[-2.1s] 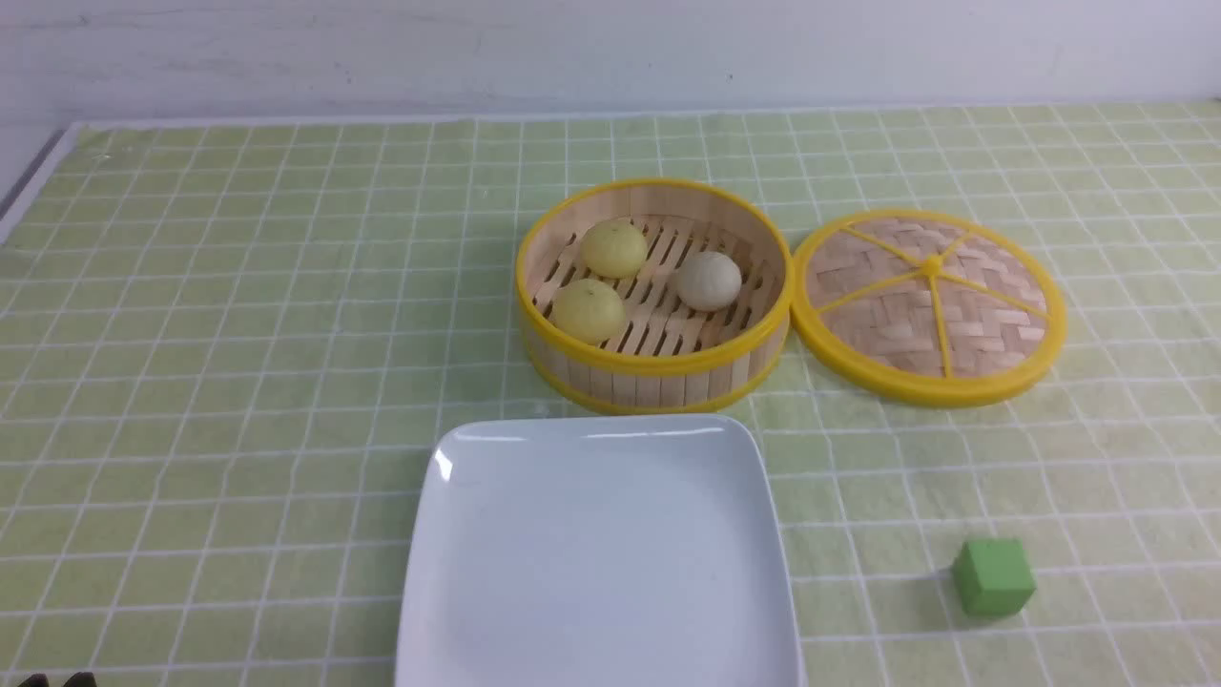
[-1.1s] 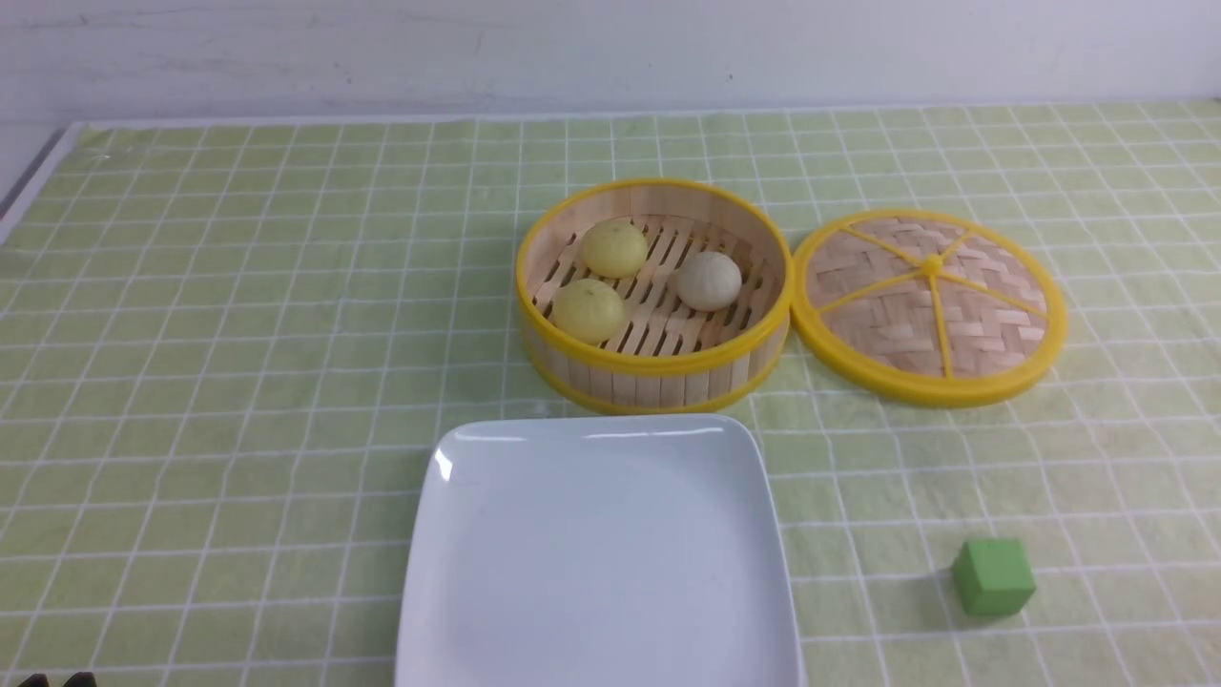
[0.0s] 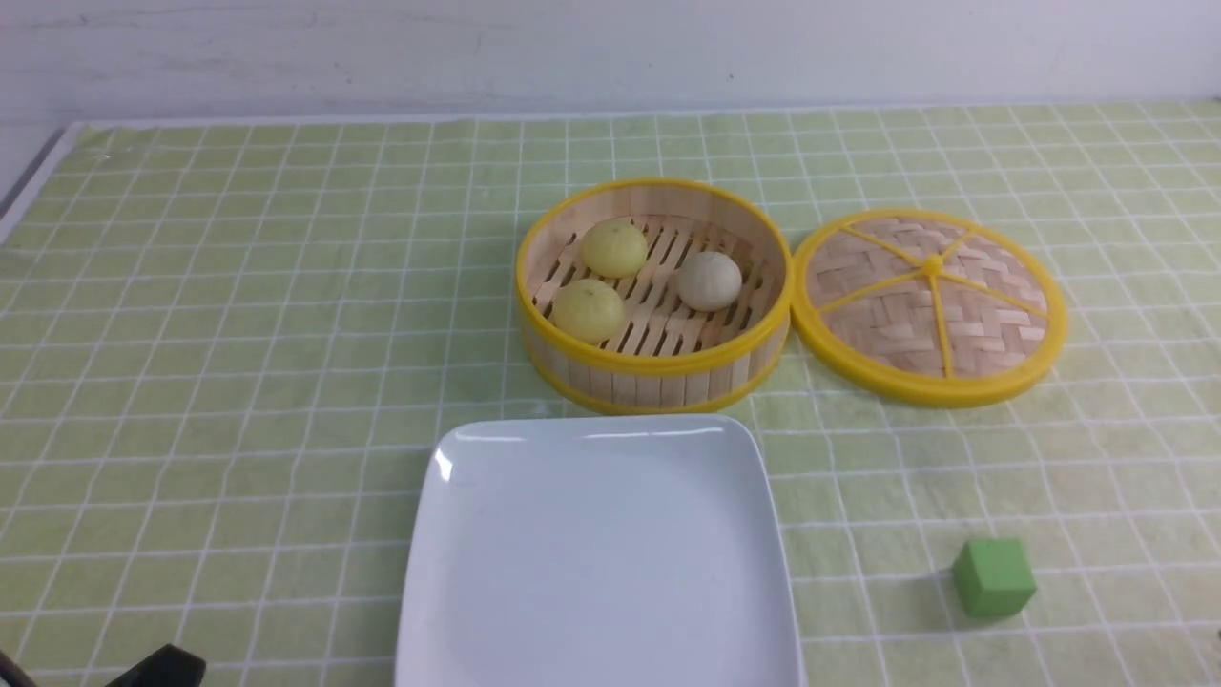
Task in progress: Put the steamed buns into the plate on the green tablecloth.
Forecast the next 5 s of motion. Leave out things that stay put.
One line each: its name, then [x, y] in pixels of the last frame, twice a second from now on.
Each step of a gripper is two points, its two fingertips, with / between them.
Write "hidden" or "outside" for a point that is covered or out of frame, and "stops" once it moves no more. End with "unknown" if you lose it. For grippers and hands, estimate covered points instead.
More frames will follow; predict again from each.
white steamed bun: [708, 281] [708, 281] [708, 281] [717, 267] [725, 253] [706, 330] [650, 531] [665, 532] stops
robot's left gripper: outside/[181, 668] outside outside outside outside outside outside/[214, 685] [192, 682]/[218, 670] [298, 466]/[300, 465] [538, 301]/[575, 294] [576, 306]/[623, 308]
robot's right gripper: outside outside [890, 512]/[895, 511] [723, 275]/[755, 271] [711, 286]/[737, 282] [761, 182]/[765, 182] [646, 522]/[662, 516] [832, 369]/[889, 334] [1189, 592]/[1190, 592] [1190, 671]/[1191, 670] [1171, 649]/[1175, 645]

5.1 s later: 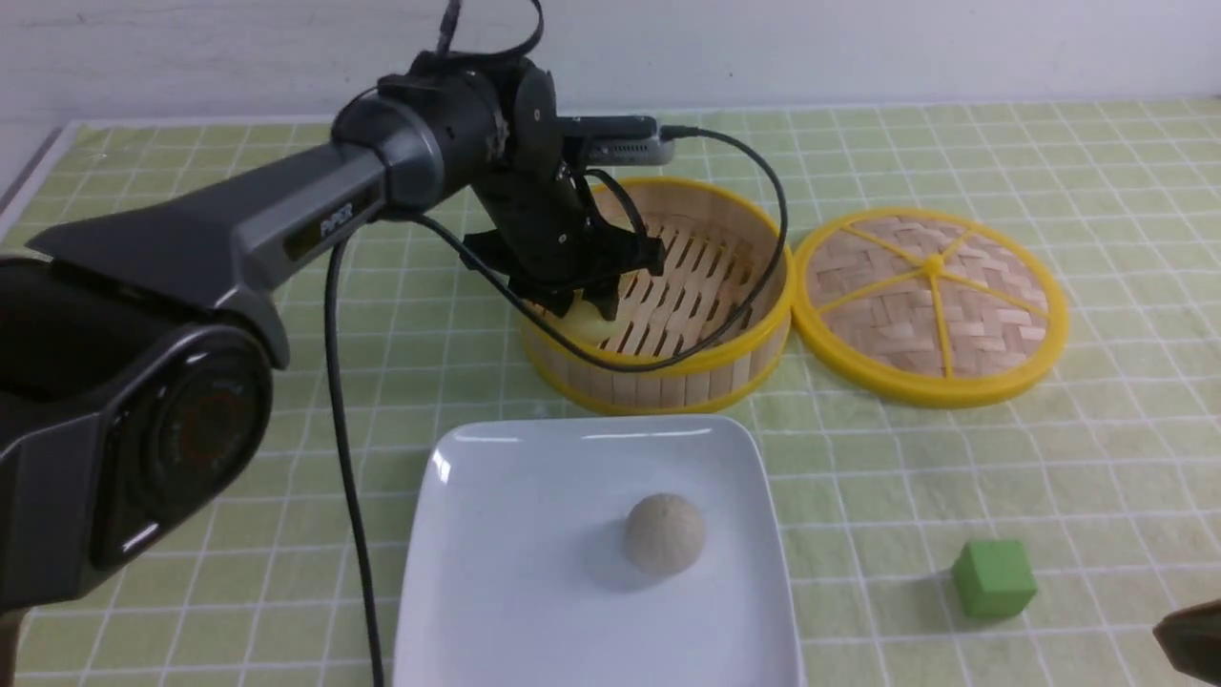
yellow steamed bun: [586, 311] [568, 168] [528, 393] [512, 537] [525, 550] stops
yellow steamed bun: hidden [614, 248] [614, 248] [614, 248] [614, 248] [614, 248] [616, 250] [612, 154] [554, 356] [484, 638] [461, 655]
robot's left gripper: [577, 314]/[617, 316] [555, 146]/[559, 146] [446, 403]/[450, 404] [496, 515]/[527, 519] [544, 294]/[567, 296] [599, 206]/[612, 203] [580, 264]/[621, 260] [606, 196]/[609, 196] [499, 87]/[503, 86] [456, 660]/[459, 660] [459, 636]/[484, 634]
robot's right gripper: [1169, 646]/[1173, 643] [1162, 647]/[1169, 641] [1159, 649]/[1169, 641] [1157, 651]/[1171, 640] [1155, 653]/[1172, 639] [1150, 646]/[1168, 631] [1145, 641]/[1165, 624] [1143, 641]/[1165, 623] [1144, 646]/[1168, 626] [1142, 642]/[1166, 622] outside

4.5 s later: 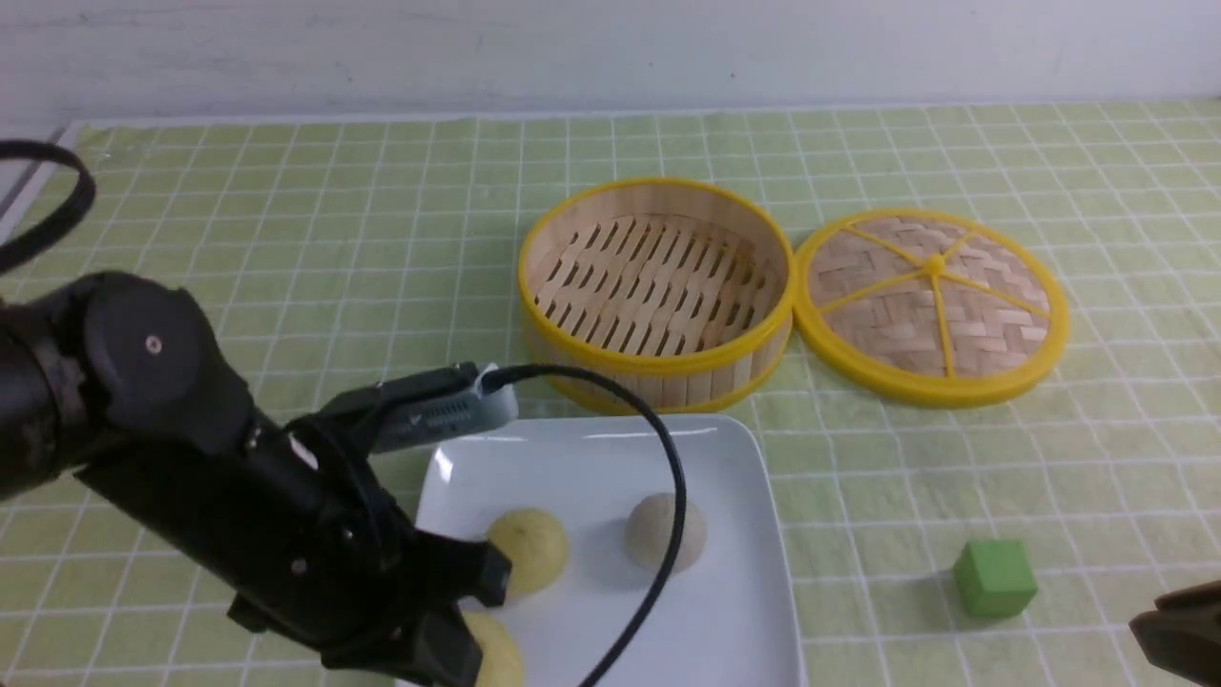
yellow steamed bun: [479, 656] [460, 655] stops
robot's left gripper: [460, 666]/[464, 666] [457, 637]/[486, 635] [425, 582]/[503, 585] [428, 581]/[496, 585] [452, 582]/[466, 583] [335, 524]/[336, 524] [153, 521]/[153, 521] [186, 607]/[187, 607] outside outside outside
robot's right gripper: [1142, 642]/[1166, 622] outside outside outside outside outside outside stops

